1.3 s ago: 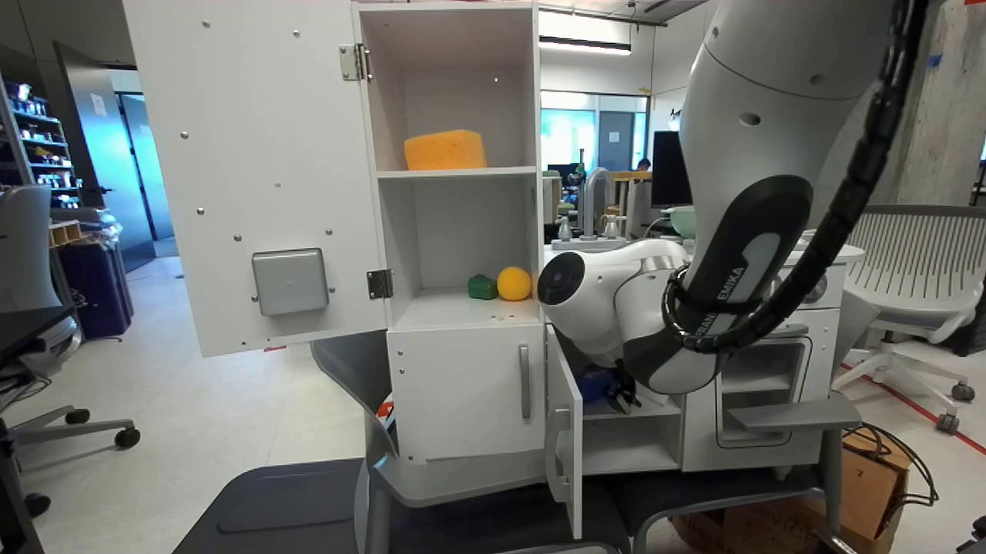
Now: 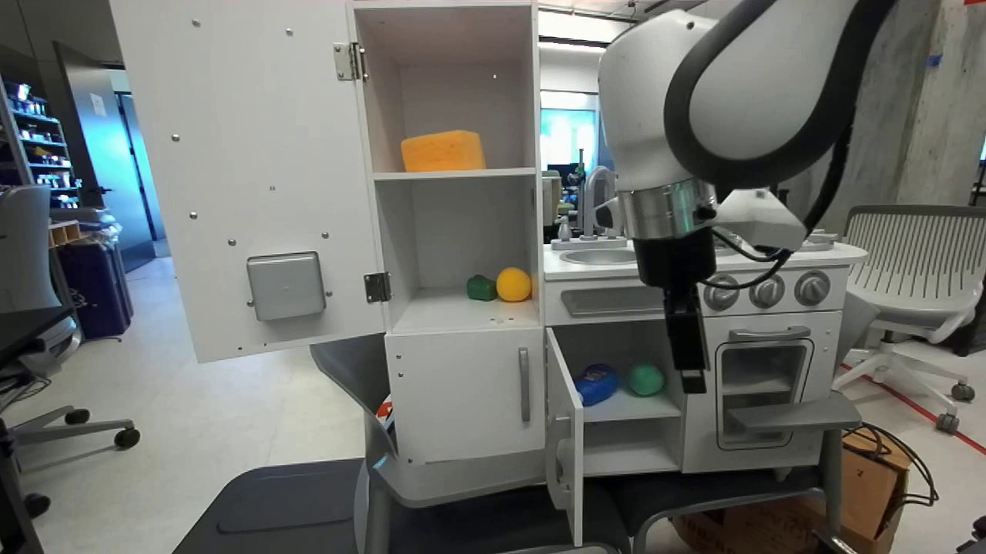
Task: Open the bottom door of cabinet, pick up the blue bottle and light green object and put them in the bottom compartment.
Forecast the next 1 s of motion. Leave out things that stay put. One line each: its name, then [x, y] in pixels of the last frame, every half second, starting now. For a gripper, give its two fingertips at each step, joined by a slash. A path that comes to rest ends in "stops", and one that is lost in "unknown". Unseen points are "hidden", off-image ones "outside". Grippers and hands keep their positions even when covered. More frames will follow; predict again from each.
gripper: [691, 345]/[695, 389] [799, 333]/[797, 379] [899, 234]/[870, 251]

